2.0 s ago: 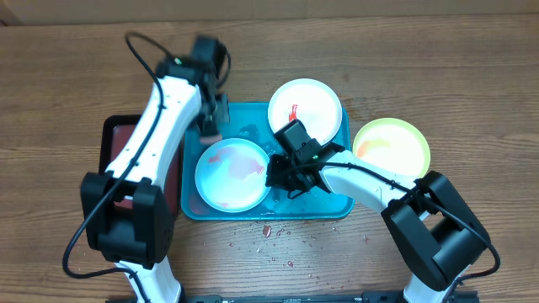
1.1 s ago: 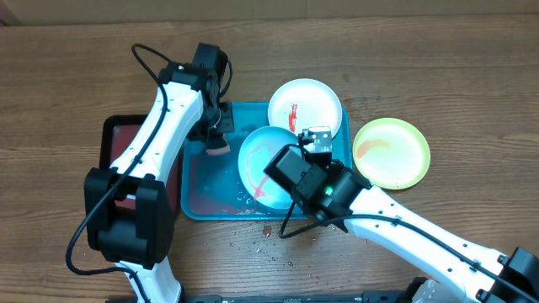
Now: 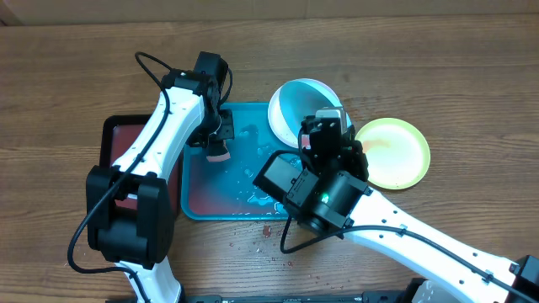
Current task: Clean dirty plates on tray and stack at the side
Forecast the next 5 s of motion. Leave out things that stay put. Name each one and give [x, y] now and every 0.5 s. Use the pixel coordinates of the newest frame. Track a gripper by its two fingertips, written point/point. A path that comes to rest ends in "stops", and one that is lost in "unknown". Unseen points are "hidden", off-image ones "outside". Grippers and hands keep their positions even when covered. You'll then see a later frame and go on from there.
light blue plate: [313, 114] [299, 112] [298, 118] [313, 139] [373, 126] [392, 157] stops
white plate: [305, 114] [305, 114] [305, 114] [305, 114] [305, 114] [305, 114] [305, 114] [305, 114] [305, 114] [306, 116] [276, 151]
robot's right gripper: [355, 131]/[355, 131] [340, 134]/[340, 134] [338, 137]/[338, 137] [351, 153]/[351, 153] [413, 144]/[413, 144] [414, 169]/[436, 184] [375, 127]/[395, 140] [335, 128]/[351, 139] [321, 139]/[332, 147] [319, 146]/[324, 150] [296, 176]/[301, 179]

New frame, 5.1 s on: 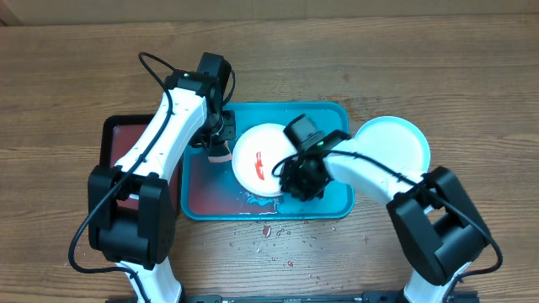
white plate: [269, 160] [269, 161] [270, 162] [270, 161] [254, 160] [249, 163] [243, 166] stops
pink and green sponge: [220, 151] [220, 151] [220, 151] [220, 151] [222, 153] [231, 163] [241, 173] [226, 165] [232, 178] [244, 160] [231, 182]
robot's left gripper: [219, 143]/[219, 143] [219, 143]/[219, 143] [219, 142]/[219, 142] [219, 143]/[219, 142] [219, 142]/[219, 142] [226, 149]/[227, 149] [246, 171]/[246, 171] [215, 160]/[215, 160] [235, 176]/[235, 176] [236, 152]/[236, 152] [235, 180]/[235, 180]
robot's right gripper: [284, 191]/[295, 194] [301, 154]/[319, 156] [302, 159]/[313, 158] [312, 164]/[313, 164] [285, 172]/[285, 172] stops

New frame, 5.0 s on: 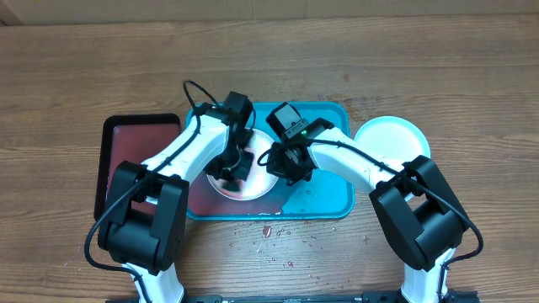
white plate: [243, 164] [243, 164] [243, 166] [242, 165] [243, 165] [242, 165] [243, 167] [243, 166] [248, 162] [269, 157] [292, 150]
pink and green sponge: [231, 182] [247, 156] [227, 184] [233, 167] [233, 178] [243, 153] [231, 184] [222, 156] [217, 137] [220, 136] [222, 138]
robot's left gripper: [235, 180]/[235, 180] [241, 147]/[242, 147] [231, 183]/[231, 183] [245, 157]/[246, 157] [235, 176]/[235, 176] [236, 147]/[236, 147] [234, 181]/[234, 181] [236, 155]/[236, 155] [217, 125]/[217, 125] [221, 124]/[221, 124] [223, 130]/[223, 130]
robot's right gripper: [281, 173]/[281, 173] [281, 173]/[281, 173] [281, 173]/[281, 173] [281, 173]/[281, 173] [281, 173]/[281, 173] [281, 173]/[281, 173] [281, 173]/[281, 173] [281, 173]/[281, 173] [285, 175]/[285, 175] [316, 155]/[316, 155] [339, 158]/[339, 158]

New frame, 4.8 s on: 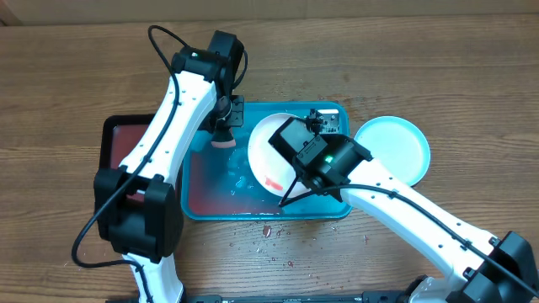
white plate: [284, 155] [304, 142] [324, 130] [312, 128] [308, 126] [308, 125] [319, 138] [371, 138] [392, 152] stops
pink and green sponge: [222, 138] [222, 138] [222, 139] [222, 139] [222, 139] [222, 139] [221, 143] [205, 137] [179, 134] [155, 152] [142, 179]
robot's left gripper: [223, 128]/[223, 128] [223, 130]/[223, 130] [223, 129]/[223, 129] [223, 129]/[223, 129] [223, 129]/[223, 129] [223, 129]/[223, 129] [222, 133]/[222, 133] [211, 120]/[211, 120] [170, 118]/[171, 118] [149, 144]/[149, 144] [138, 173]/[140, 172]
robot's right gripper: [327, 158]/[327, 158] [344, 147]/[344, 147] [367, 144]/[367, 144] [352, 141]/[352, 141] [351, 140]/[351, 140] [350, 148]/[350, 148] [360, 148]/[360, 148] [417, 173]/[417, 173] [410, 164]/[432, 183] [391, 132]/[417, 150] [356, 134]/[386, 146]

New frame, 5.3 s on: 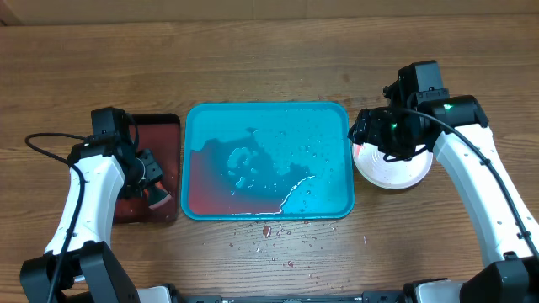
robot's left gripper: [140, 186]/[156, 176] [168, 128]/[192, 119] [219, 112]/[257, 113] [220, 113]/[257, 113] [220, 113]/[257, 113] [220, 113]/[257, 113] [220, 113]/[257, 113] [220, 113]/[257, 113] [216, 112]/[254, 113] [147, 110]/[203, 127] [165, 155]/[213, 173]
robot's right gripper: [350, 136]/[380, 147] [349, 133]/[388, 145] [405, 113]/[456, 116] [405, 122]/[457, 126] [407, 122]/[458, 120] [376, 168]/[419, 156] [360, 181]/[399, 167] stops

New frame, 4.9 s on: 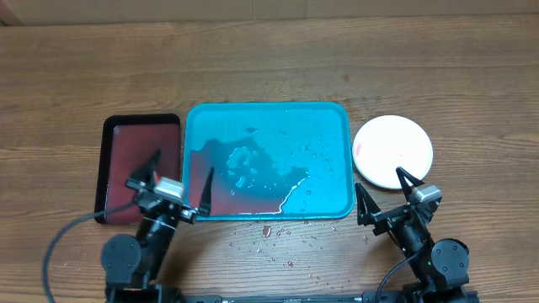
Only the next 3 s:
robot's left gripper: [160, 149]/[209, 165] [175, 172]/[217, 192] stops

